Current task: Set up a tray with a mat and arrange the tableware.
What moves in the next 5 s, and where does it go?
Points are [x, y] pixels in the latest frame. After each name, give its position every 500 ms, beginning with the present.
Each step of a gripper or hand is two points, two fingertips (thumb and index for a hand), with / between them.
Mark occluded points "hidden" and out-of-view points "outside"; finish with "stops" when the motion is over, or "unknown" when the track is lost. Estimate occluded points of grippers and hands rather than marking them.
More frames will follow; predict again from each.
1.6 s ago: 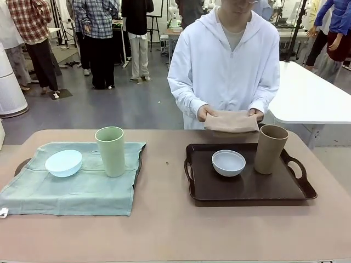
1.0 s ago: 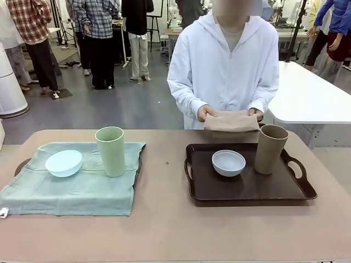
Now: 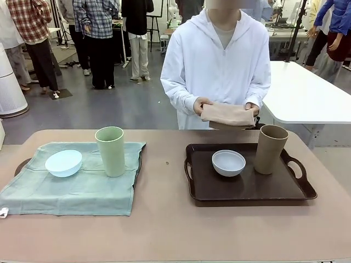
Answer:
beige cloth mat: [228, 116] [219, 113] [217, 109] [221, 107] [218, 108] [217, 109] [218, 109] [218, 110] [221, 106] stops
hand on the left: [213, 104]/[206, 109] [213, 93]/[208, 99] [215, 84]/[212, 91] [226, 90]/[222, 95] [229, 88]/[223, 92] [225, 87]/[220, 91] [219, 87]/[215, 92] [214, 86]/[211, 92] [196, 85]/[194, 91] [181, 83]/[181, 89] [192, 75]/[192, 81]
hand on the right: [246, 108]/[251, 112] [239, 101]/[238, 108] [229, 90]/[227, 99] [226, 82]/[226, 89] [229, 84]/[228, 91] [231, 85]/[229, 91] [231, 85]/[229, 91] [232, 85]/[230, 90] [252, 84]/[250, 90] [271, 83]/[270, 91] [260, 95]/[257, 102]
robot's left gripper: outside [2, 81]/outside [65, 88]/[44, 112] [113, 109]/[83, 124] [133, 124]/[102, 135] [130, 119]/[99, 130] [165, 119]/[133, 120] [197, 127]/[168, 124] [202, 127]/[173, 124] [208, 129]/[180, 125] [215, 133]/[188, 129]
robot's right gripper: outside outside outside [347, 139]/[342, 138] [342, 136]/[335, 137] [342, 134]/[340, 140] [328, 115]/[339, 134] [305, 125]/[318, 140] [306, 126]/[318, 140] [304, 129]/[319, 142] [298, 131]/[310, 143]

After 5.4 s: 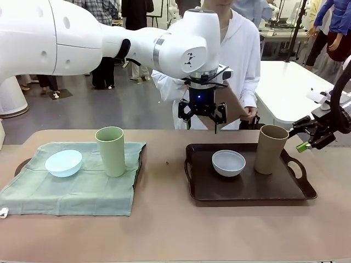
beige cloth mat: [218, 106] [221, 99] [224, 99] [226, 102] [227, 104] [224, 102] [220, 101] [218, 101] [220, 102] [223, 103] [227, 104]
light gray bowl: [229, 163] [229, 163] [229, 163] [229, 163] [229, 163] [229, 163] [229, 163] [229, 163] [228, 155] [228, 142] [228, 128]
tall brown cup: [270, 149] [270, 149] [270, 149] [269, 149] [268, 148] [267, 148] [266, 148] [265, 148] [268, 141] [272, 129] [276, 118]
hand on the left: [202, 68]/[202, 73] [220, 59]/[217, 65] [224, 63]/[220, 69] [223, 71]/[220, 76] [221, 77]/[219, 82] [217, 76]/[215, 82] [213, 76]/[211, 82] [207, 77]/[205, 82] [201, 76]/[200, 81] [196, 74]/[194, 79] [192, 72]/[189, 77]
hand on the right: [246, 111]/[242, 117] [235, 77]/[233, 84] [238, 71]/[236, 78] [244, 76]/[241, 81] [247, 79]/[244, 83] [240, 76]/[237, 81] [232, 74]/[231, 80] [230, 74]/[229, 79] [237, 74]/[237, 79] [250, 73]/[251, 78] [262, 72]/[265, 77]
robot's left gripper: [215, 132]/[190, 129] [214, 136]/[189, 132] [214, 142]/[190, 139] [215, 144]/[190, 140] [221, 152]/[196, 148] [223, 156]/[198, 153] [223, 160]/[199, 157] [212, 163]/[209, 163] [212, 163]/[211, 162] [212, 161]/[211, 161] [208, 145]/[207, 145]
robot's right gripper: [287, 138]/[298, 149] [281, 145]/[294, 158] [274, 142]/[284, 155] [273, 142]/[282, 155] [267, 145]/[276, 158] [262, 149]/[271, 162] [258, 151]/[266, 162] [257, 153]/[264, 162] [258, 156]/[261, 159] [260, 156]/[262, 159] [263, 130]/[272, 141]

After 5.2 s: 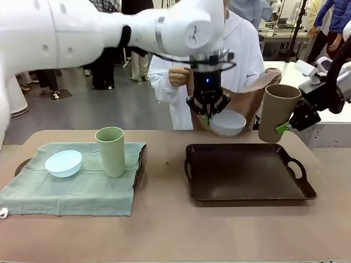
beige cloth mat: [228, 104] [227, 100] [238, 122] [251, 150] [250, 179] stops
light gray bowl: [228, 123] [229, 115] [229, 112] [229, 112] [229, 112] [229, 112] [229, 112] [229, 112] [229, 112] [231, 132] [230, 147]
tall brown cup: [278, 113] [282, 106] [283, 104] [282, 104] [282, 104] [282, 104] [282, 104] [282, 104] [282, 104] [275, 123] [266, 139]
hand on the left: [190, 71]/[186, 76] [183, 68]/[179, 74] [185, 106]/[185, 112] [190, 150]/[192, 156] [187, 172]/[186, 182] [182, 145]/[180, 153] [184, 138]/[182, 144] [182, 124]/[179, 127] outside outside outside
hand on the right: [267, 71]/[271, 76] [277, 67]/[281, 71] [294, 105]/[297, 111] [316, 147]/[323, 157] [315, 170]/[324, 184] [281, 145]/[287, 152] [269, 138]/[274, 141] [250, 125]/[253, 128] outside outside outside
robot's left gripper: [210, 126]/[209, 126] [210, 112]/[209, 112] [211, 113]/[209, 113] [211, 113]/[209, 113] [211, 113]/[209, 113] [211, 113]/[209, 113] [211, 113]/[209, 113] [211, 113]/[209, 113] [211, 113]/[209, 113] [213, 132]/[212, 132] [215, 150]/[214, 150]
robot's right gripper: [267, 119]/[276, 131] [272, 110]/[280, 123] [271, 110]/[280, 123] [271, 110]/[280, 123] [271, 110]/[280, 123] [271, 110]/[280, 123] [271, 110]/[280, 123] [271, 110]/[280, 123] [271, 110]/[280, 123] [267, 125]/[275, 139] [256, 145]/[263, 157]

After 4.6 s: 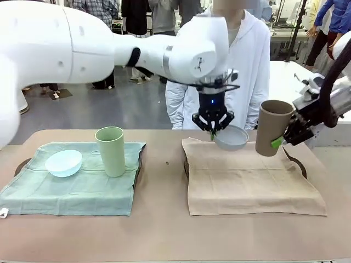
light gray bowl: [231, 138] [230, 149] [229, 153] [228, 155] [229, 159] stops
tall brown cup: [273, 128] [264, 142] [267, 142] [269, 146] [266, 150] stops
robot's left gripper: [214, 138]/[213, 138] [215, 150]/[213, 150] [213, 154]/[212, 154] [212, 156]/[211, 156] [217, 162]/[211, 162] [224, 159]/[204, 159] [217, 154]/[200, 154] [195, 144]/[177, 139] [172, 125]/[153, 120] [159, 112]/[138, 108] [160, 114]/[140, 110]
robot's right gripper: [264, 131]/[272, 144] [256, 145]/[263, 158] [259, 145]/[265, 157] [261, 151]/[268, 163] [260, 151]/[268, 166] [261, 150]/[268, 165] [281, 153]/[287, 167] [304, 144]/[304, 152] [314, 121]/[300, 125] [325, 106]/[304, 111] [327, 106]/[306, 111]

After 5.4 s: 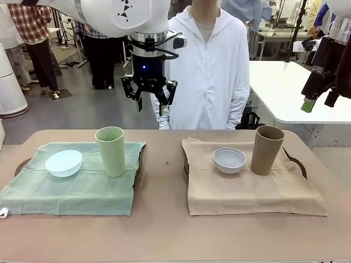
robot's left gripper: [161, 114]/[140, 110] [161, 114]/[140, 110] [158, 109]/[138, 107] [120, 99]/[103, 105] [77, 97]/[66, 110] [63, 82]/[60, 101] [34, 83]/[34, 105] [35, 84]/[34, 105] outside outside outside
robot's right gripper: [327, 106]/[305, 111] [327, 106]/[305, 111] [331, 110]/[309, 114] outside/[331, 129] outside outside outside outside outside outside outside

